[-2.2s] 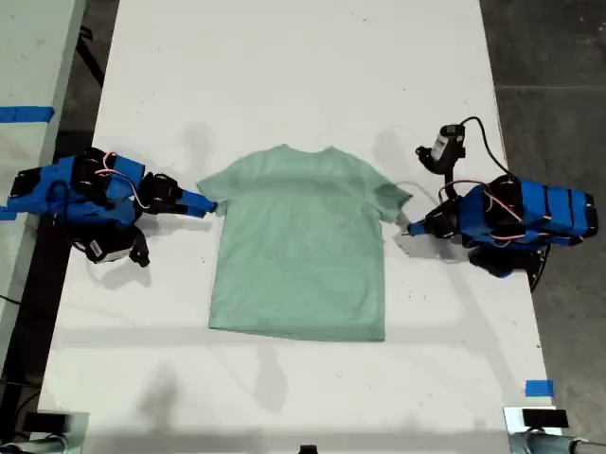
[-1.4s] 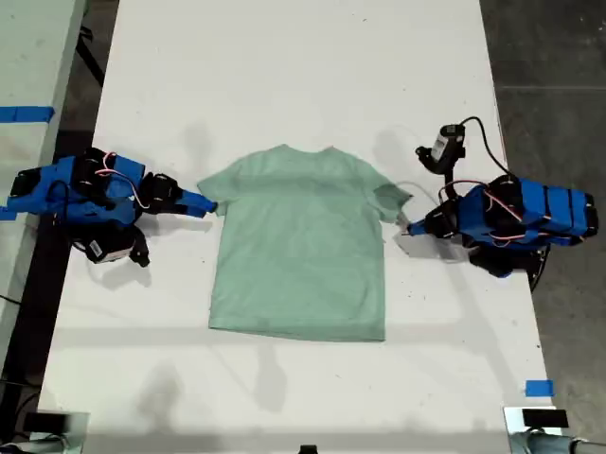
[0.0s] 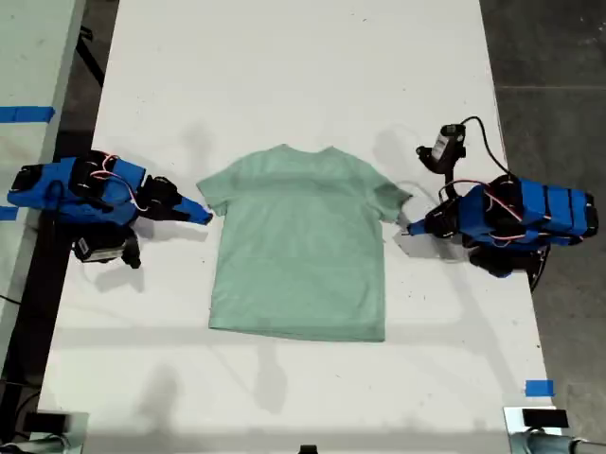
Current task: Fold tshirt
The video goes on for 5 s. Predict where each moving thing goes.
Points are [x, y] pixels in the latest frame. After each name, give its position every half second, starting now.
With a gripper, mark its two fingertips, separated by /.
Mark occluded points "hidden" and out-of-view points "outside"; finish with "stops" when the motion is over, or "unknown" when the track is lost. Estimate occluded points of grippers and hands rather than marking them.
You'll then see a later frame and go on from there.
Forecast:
light green t-shirt: [301, 245] [301, 245] [301, 245] [301, 245] [301, 245] [301, 245] [301, 245] [311, 242] [319, 239] [314, 240] [308, 240]
robot's left gripper: [205, 227]/[205, 226] [203, 224]/[203, 224] [195, 187]/[195, 187] [188, 157]/[188, 157] [187, 153]/[189, 153] [189, 156]/[207, 156] [191, 160]/[209, 160] [192, 160]/[210, 159] stops
robot's right gripper: [413, 229]/[413, 229] [414, 231]/[414, 231] [422, 194]/[422, 194] [430, 166]/[430, 166] [422, 159]/[406, 162] [422, 174]/[396, 180] [422, 193]/[397, 197] [416, 190]/[414, 191] [412, 178]/[411, 178] [370, 171]/[369, 172] [335, 184]/[334, 184]

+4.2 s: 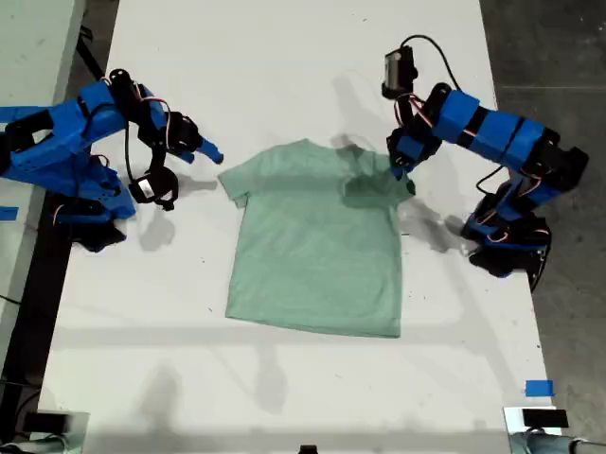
light green t-shirt: [318, 239] [312, 240] [307, 240] [306, 240] [306, 240] [306, 240] [294, 231] [282, 221] [286, 223] stops
robot's left gripper: [193, 159]/[212, 159] [194, 161]/[213, 161] [197, 162]/[215, 162] [197, 164]/[220, 164] [208, 171]/[231, 174] [214, 173]/[238, 176] [221, 168]/[222, 168] [210, 152]/[211, 152] [257, 151]/[258, 151] [290, 158]/[291, 159] [295, 153]/[318, 157]
robot's right gripper: [403, 171]/[402, 171] [348, 176]/[347, 177] [331, 187]/[326, 188] [354, 161]/[334, 167] [383, 165]/[366, 170] [390, 167]/[375, 172] [393, 169]/[380, 173] [400, 172]/[387, 176] stops

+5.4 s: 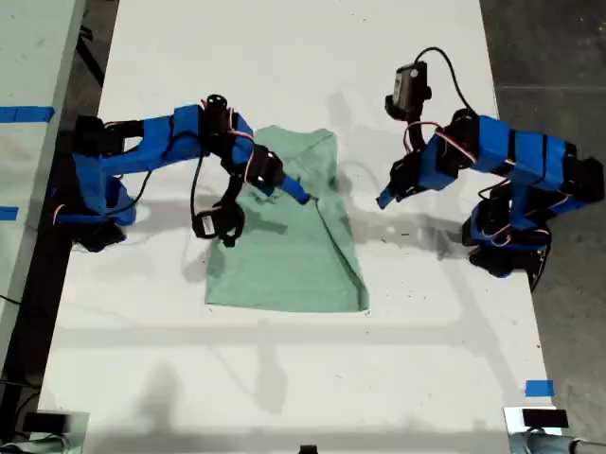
robot's left gripper: [274, 193]/[299, 200] [242, 234]/[252, 236] [232, 234]/[252, 239] [230, 233]/[248, 237] [230, 233]/[247, 237] [230, 233]/[247, 237] [231, 233]/[247, 237] [229, 235]/[248, 239] [206, 237]/[230, 243] [207, 258]/[230, 262] [211, 268]/[232, 271]
robot's right gripper: [398, 196]/[387, 200] [388, 227]/[364, 236] [376, 251]/[351, 262] [371, 266]/[351, 275] [368, 266]/[368, 267] [340, 263]/[340, 264] [327, 266]/[306, 275] [334, 246]/[314, 254] [344, 230]/[326, 237] [359, 226]/[342, 233] [360, 226]/[343, 232]

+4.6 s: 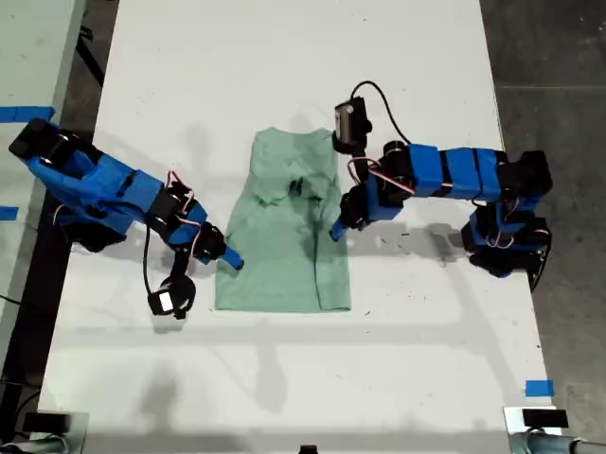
light green t-shirt: [287, 224] [282, 226] [276, 227] stops
robot's left gripper: [209, 263]/[231, 266] [211, 267]/[231, 271] [217, 267]/[223, 268] [201, 257]/[201, 257] [237, 271]/[237, 271] [254, 267]/[280, 274] [204, 263]/[225, 265] [198, 281]/[215, 284] [198, 285]/[218, 293] [212, 282]/[233, 290] [220, 293]/[235, 301]
robot's right gripper: [359, 226]/[342, 232] [360, 226]/[343, 233] [363, 227]/[347, 234] [365, 231]/[350, 237] [364, 236]/[349, 242] [362, 242]/[347, 248] [362, 258]/[345, 264] [337, 293]/[312, 300] [334, 302]/[308, 309] [317, 301]/[292, 308] [303, 304]/[285, 309]

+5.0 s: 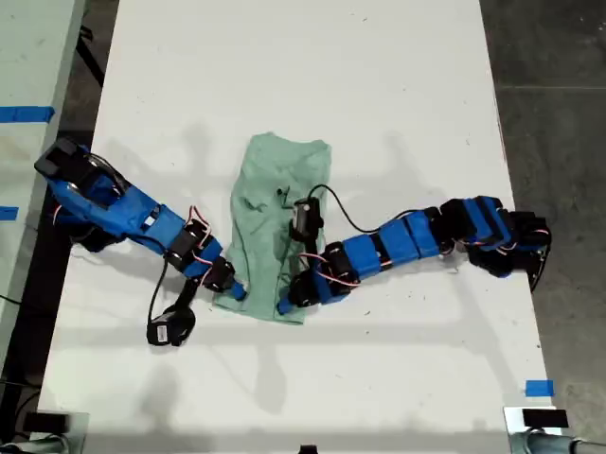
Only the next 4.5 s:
light green t-shirt: [275, 229] [271, 233] [274, 225] [277, 217] [276, 212] stops
robot's left gripper: [220, 293]/[235, 301] [225, 301]/[225, 302] [243, 318]/[244, 318] [263, 239]/[264, 239] [262, 198]/[269, 200] [204, 118]/[231, 108] [192, 149]/[197, 147] [199, 191]/[199, 191] [203, 210]/[204, 209] [199, 231]/[204, 229]
robot's right gripper: [303, 304]/[285, 309] [306, 307]/[305, 307] [314, 307]/[313, 308] [300, 235]/[299, 236] [309, 207]/[304, 208] [371, 141]/[344, 142] [435, 174]/[424, 173] [428, 208]/[428, 208] [415, 227]/[414, 227] [413, 224]/[411, 226]

